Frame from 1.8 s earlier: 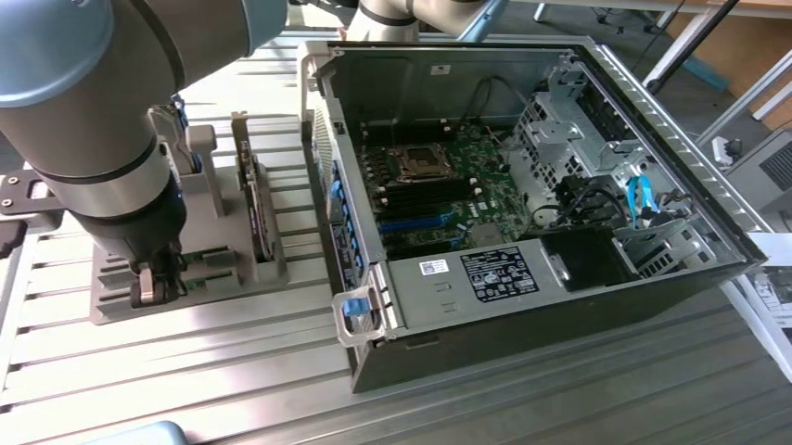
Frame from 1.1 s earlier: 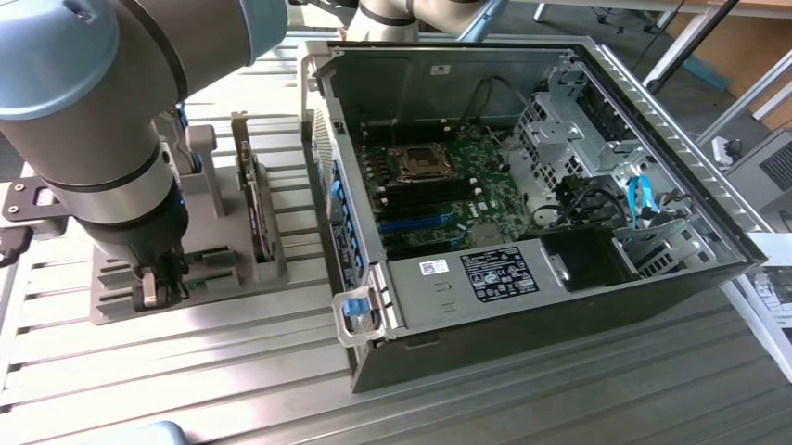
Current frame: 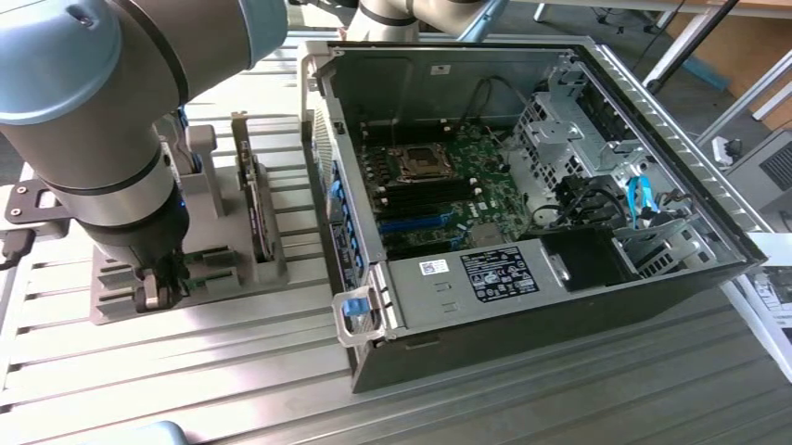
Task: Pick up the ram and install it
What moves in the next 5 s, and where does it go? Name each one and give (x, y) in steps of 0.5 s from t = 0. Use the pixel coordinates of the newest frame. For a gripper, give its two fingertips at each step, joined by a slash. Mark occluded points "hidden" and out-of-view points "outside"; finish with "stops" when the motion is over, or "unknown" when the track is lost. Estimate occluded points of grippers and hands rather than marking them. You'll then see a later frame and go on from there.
gripper: (146, 297)/(141, 317) (144, 305)/(143, 310) (144, 306)/(143, 309) (144, 306)/(143, 309) (143, 305)/(142, 308) (142, 304)/(141, 307) (141, 302)/(140, 305) (139, 300)/(138, 303) (137, 298)/(137, 301) stops

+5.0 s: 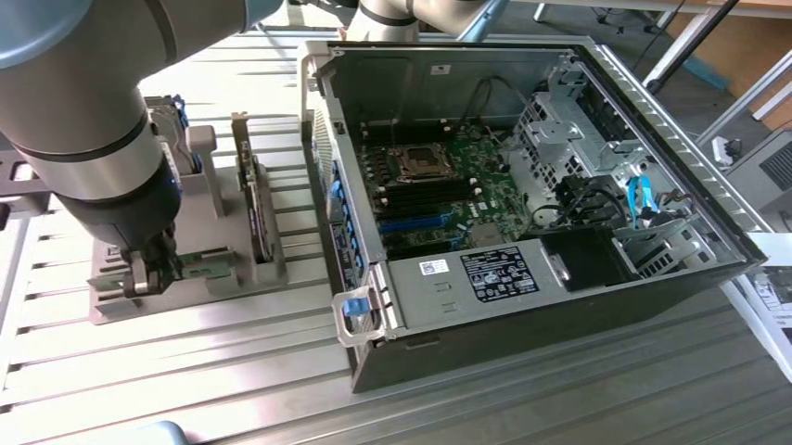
green RAM stick: (160, 276) (157, 273) (154, 268) (150, 263) (146, 260) (142, 254) (138, 249) (134, 242) (128, 237) (124, 231) (119, 223)
gripper: (134, 293)/(133, 296) (131, 290)/(131, 293) (128, 285)/(127, 288) (124, 280)/(123, 283) (120, 274)/(119, 277) (116, 268)/(115, 271) (111, 262)/(110, 265) (107, 256)/(106, 260) (102, 250)/(101, 253) (97, 242)/(96, 246) (91, 234)/(90, 237)

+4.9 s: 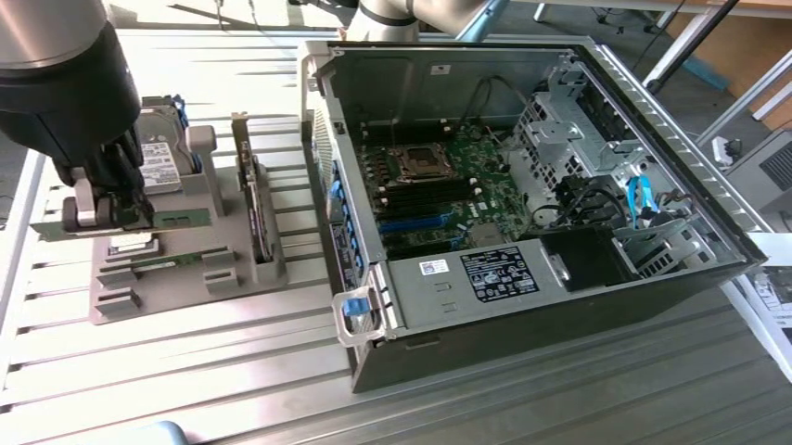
green RAM stick: (120, 225) (115, 216) (108, 207) (100, 197) (99, 194) (111, 193) (129, 192) (150, 190) (167, 189) (181, 187) (197, 186)
gripper: (92, 236)/(91, 239) (86, 227)/(85, 230) (79, 217)/(78, 220) (72, 207)/(71, 211) (70, 204)/(69, 207) (79, 204)/(78, 207) (96, 203)/(95, 207) (113, 202)/(112, 206) (129, 202)/(129, 205) (145, 201)/(144, 204) (157, 200)/(157, 203)

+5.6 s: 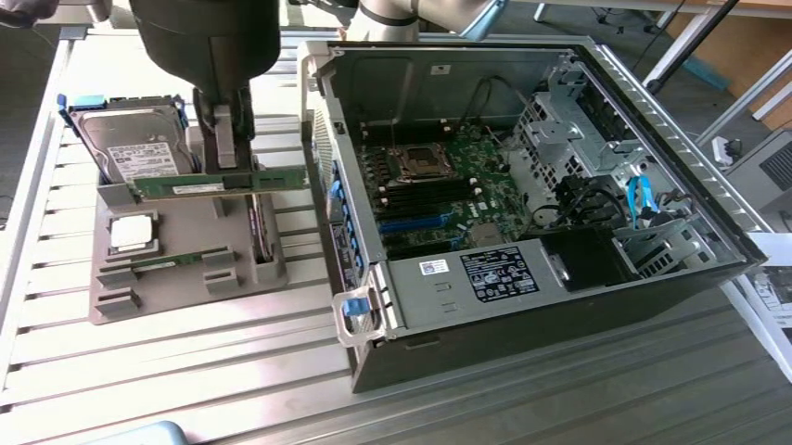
green RAM stick: (220, 184) (235, 183) (249, 182) (259, 181) (270, 181) (280, 181) (293, 180) (305, 180) (319, 178) (330, 178) (341, 177)
gripper: (178, 199)/(177, 202) (192, 198)/(191, 201) (205, 198)/(205, 201) (214, 198)/(213, 201) (223, 198)/(222, 201) (234, 198)/(234, 201) (249, 197)/(249, 201) (259, 197)/(259, 200) (273, 197)/(274, 200) (285, 197)/(286, 200) (295, 196)/(295, 199)

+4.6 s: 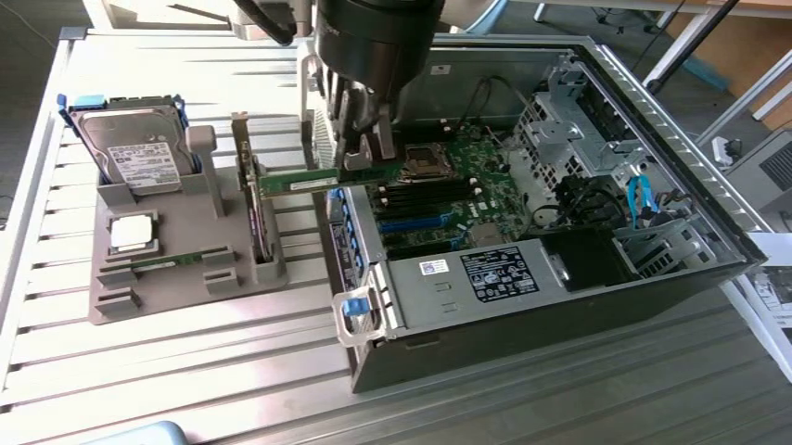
green RAM stick: (332, 178) (343, 177) (356, 176) (369, 176) (379, 176) (395, 175) (409, 174) (420, 173) (431, 173) (445, 172) (459, 171)
gripper: (287, 197)/(288, 200) (297, 196)/(297, 199) (310, 196)/(311, 199) (325, 196)/(325, 199) (338, 195)/(339, 198) (355, 195)/(356, 198) (366, 195)/(367, 198) (378, 195)/(380, 198) (394, 194)/(395, 197) (408, 194)/(409, 197) (423, 193)/(425, 196)

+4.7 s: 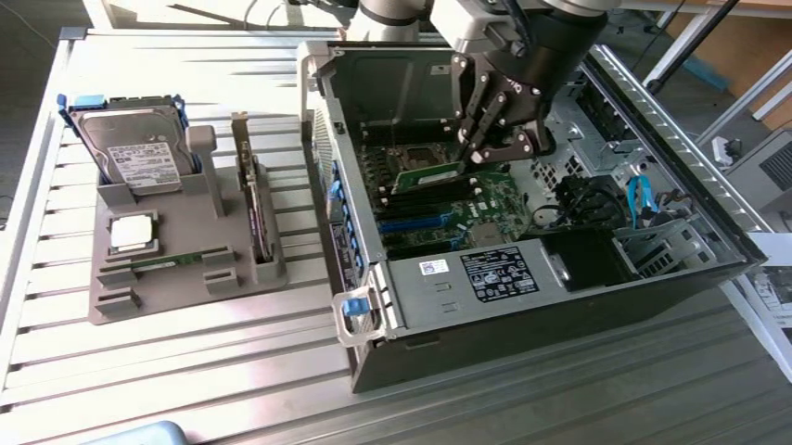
green RAM stick: (450, 172) (465, 171) (475, 171) (480, 171) (486, 171) (496, 170) (508, 169) (526, 168) (539, 165) (545, 162) (545, 159)
gripper: (413, 194)/(415, 196) (431, 193)/(433, 196) (442, 194)/(443, 196) (447, 195)/(448, 198) (456, 196)/(457, 199) (468, 196)/(470, 199) (481, 196)/(482, 199) (500, 196)/(502, 198) (517, 194)/(518, 197) (523, 190)/(525, 192) (525, 184)/(526, 186)

